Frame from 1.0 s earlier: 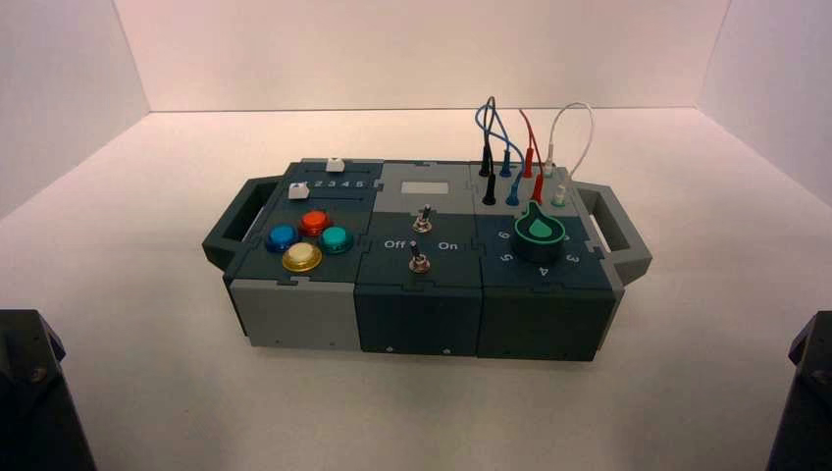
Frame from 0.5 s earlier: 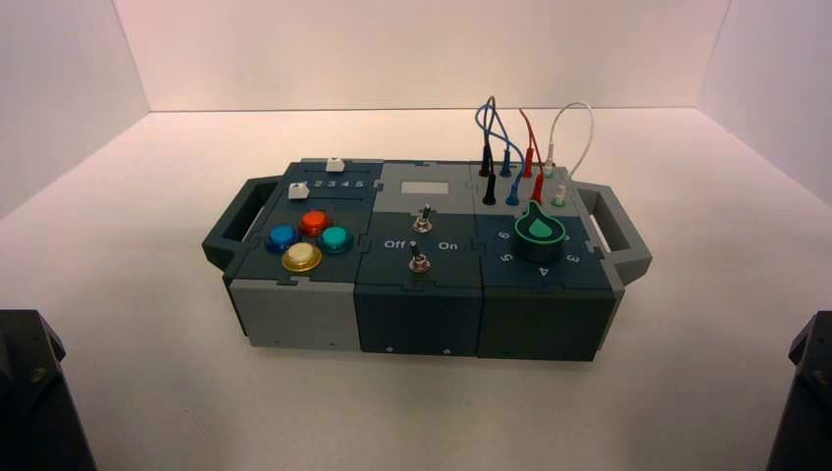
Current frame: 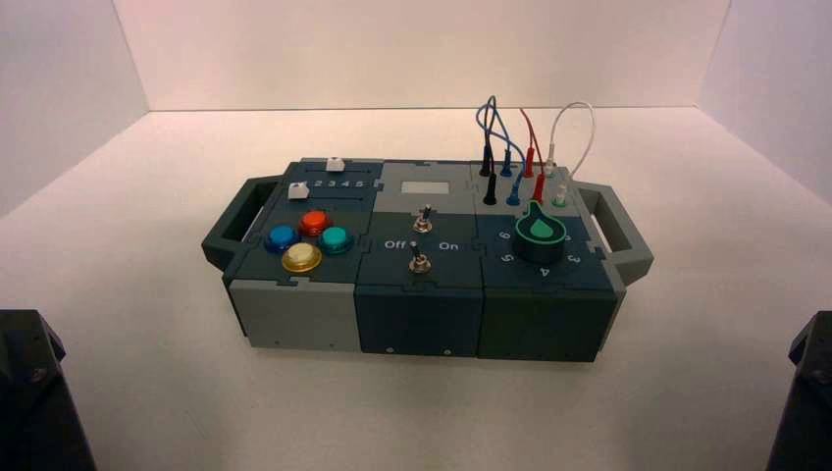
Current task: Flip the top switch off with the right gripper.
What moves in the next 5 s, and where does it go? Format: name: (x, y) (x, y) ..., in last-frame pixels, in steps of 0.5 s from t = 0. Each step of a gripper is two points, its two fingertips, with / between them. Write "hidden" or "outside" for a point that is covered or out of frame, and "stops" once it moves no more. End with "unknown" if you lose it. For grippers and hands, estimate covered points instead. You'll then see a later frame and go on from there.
robot's left gripper: outside outside (194, 50)/(194, 50) (230, 117)/(230, 117) (243, 154)/(243, 154) (254, 181)/(254, 181) (249, 216)/(249, 216) (254, 228)/(255, 228) stops
robot's right gripper: outside outside outside (525, 72)/(567, 73) (529, 114)/(530, 114) (510, 150)/(511, 150) (498, 158)/(499, 158) (465, 192)/(466, 192) (448, 198)/(449, 198) (436, 213)/(438, 213) (441, 212)/(442, 212)

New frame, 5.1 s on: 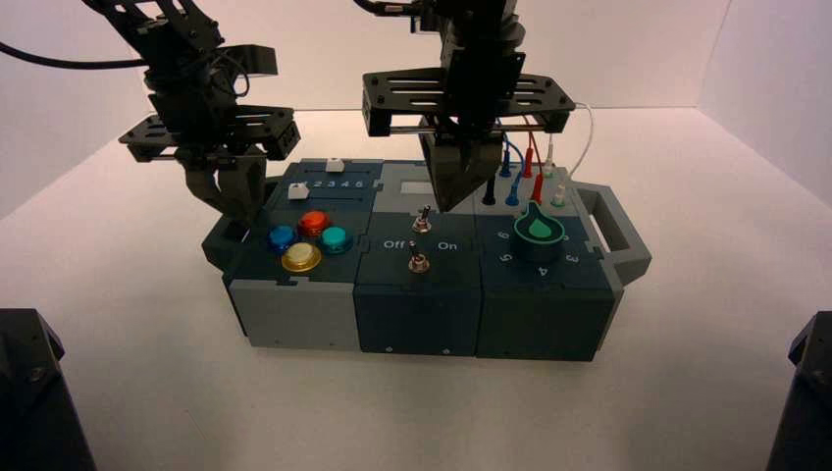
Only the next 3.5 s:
robot's left gripper: (254, 229)/(254, 229) (253, 229)/(254, 229) (253, 230)/(253, 230) (250, 226)/(251, 226) (249, 227)/(250, 227) (241, 224)/(241, 224) (240, 199)/(240, 199) (236, 166)/(236, 166)
robot's right gripper: (438, 211)/(439, 211) (431, 218)/(433, 218) (414, 222)/(414, 221) (408, 223)/(409, 223) (400, 203)/(401, 203) (404, 183)/(405, 183) (411, 195)/(413, 195) (417, 165)/(419, 164)

